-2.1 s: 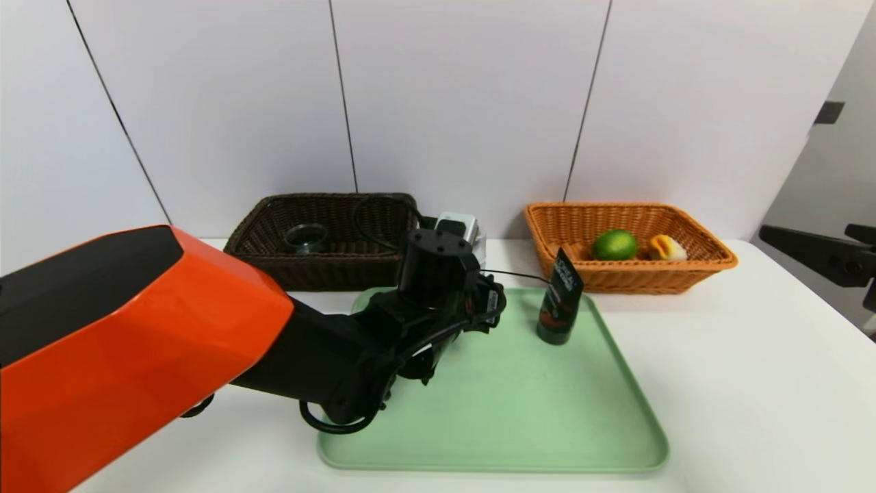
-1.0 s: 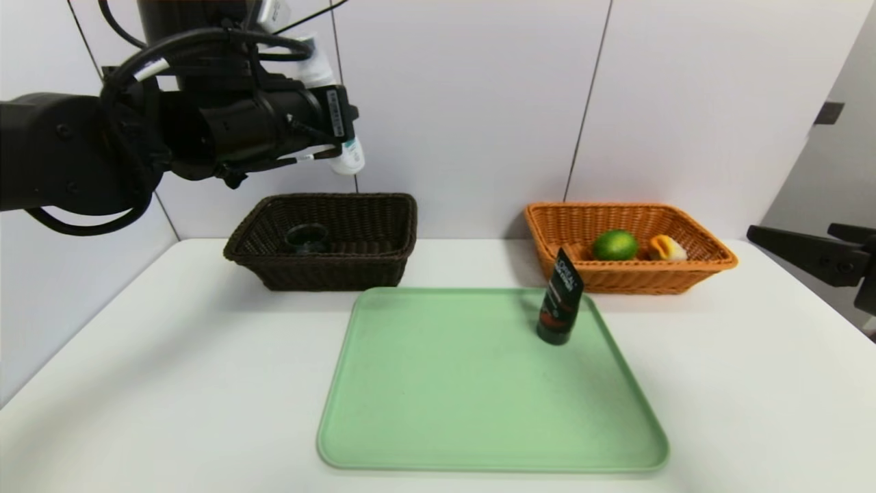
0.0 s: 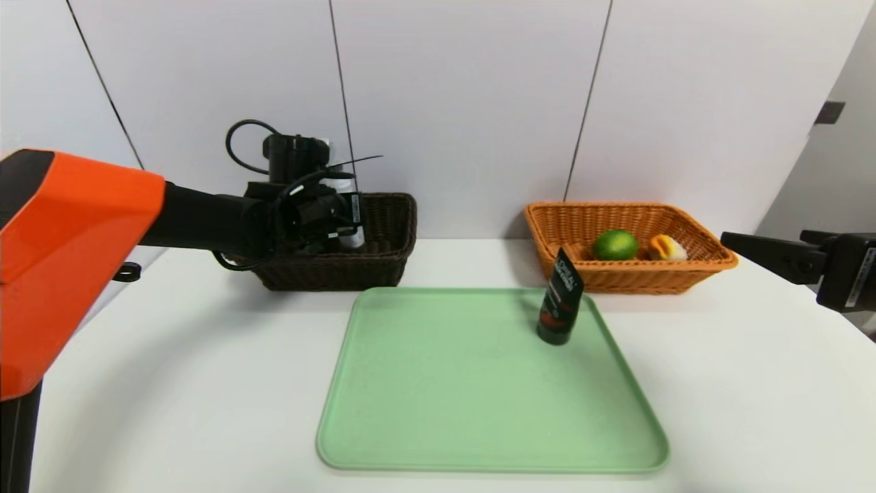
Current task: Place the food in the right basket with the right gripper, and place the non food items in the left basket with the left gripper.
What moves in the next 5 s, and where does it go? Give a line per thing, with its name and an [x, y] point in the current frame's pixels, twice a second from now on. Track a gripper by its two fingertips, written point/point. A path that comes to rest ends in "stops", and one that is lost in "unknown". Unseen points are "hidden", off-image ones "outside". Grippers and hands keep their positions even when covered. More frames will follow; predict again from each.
left gripper: [333, 210]/[363, 211] [331, 212]/[365, 214] [330, 215]/[367, 216] [307, 190]/[349, 192] [284, 165]/[331, 168] [256, 148]/[308, 151] [162, 233]/[211, 235] [119, 246]/[168, 246] [120, 226]/[168, 225] [130, 211]/[177, 209] [135, 206]/[181, 205]
right gripper: [721, 238]/[801, 236] [715, 238]/[795, 235] [709, 238]/[788, 234] [688, 243]/[766, 237] [667, 248]/[743, 241] [643, 255]/[717, 246] [582, 295]/[656, 283] [544, 305]/[614, 295] [527, 307]/[595, 300] [524, 301]/[585, 295] [531, 293]/[577, 290]

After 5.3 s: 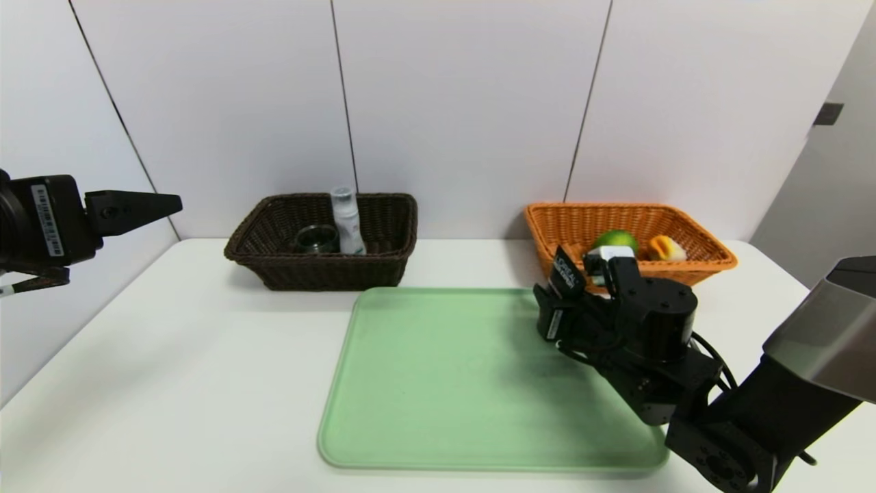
black face wash tube: [560, 297] [561, 296] [550, 263] [505, 181] [452, 143] [417, 168] [382, 194] [379, 213] [376, 226] [375, 231] [375, 233]
left gripper: [137, 204]/[183, 203] [134, 206]/[180, 204] [133, 217]/[180, 215] [132, 247]/[180, 247] [128, 274]/[177, 274] [128, 284]/[177, 283] [127, 294]/[177, 293] [129, 300]/[178, 298] [131, 305]/[180, 303] [122, 276]/[171, 275] [77, 263]/[115, 262]
right gripper: [535, 289]/[574, 288] [538, 289]/[574, 288] [526, 257]/[562, 257] [477, 177]/[514, 177] [424, 141]/[460, 140] [394, 169]/[426, 167] [363, 196]/[392, 194] [361, 215]/[390, 213] [358, 219]/[396, 214] [381, 124]/[428, 122] [495, 99]/[551, 99]

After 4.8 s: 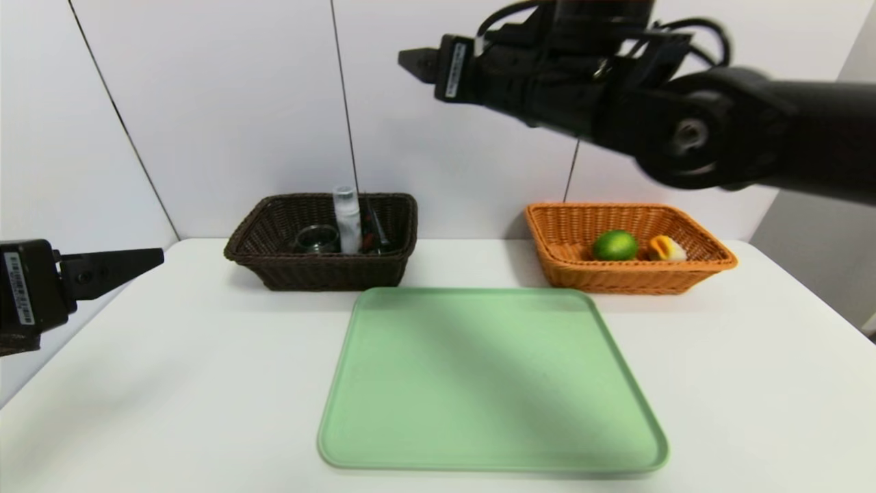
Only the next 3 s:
left gripper: [115, 256]/[164, 255] [19, 274]/[40, 272] outside outside outside outside outside
right gripper: [398, 58]/[450, 59] [640, 160]/[702, 159] outside outside outside outside outside

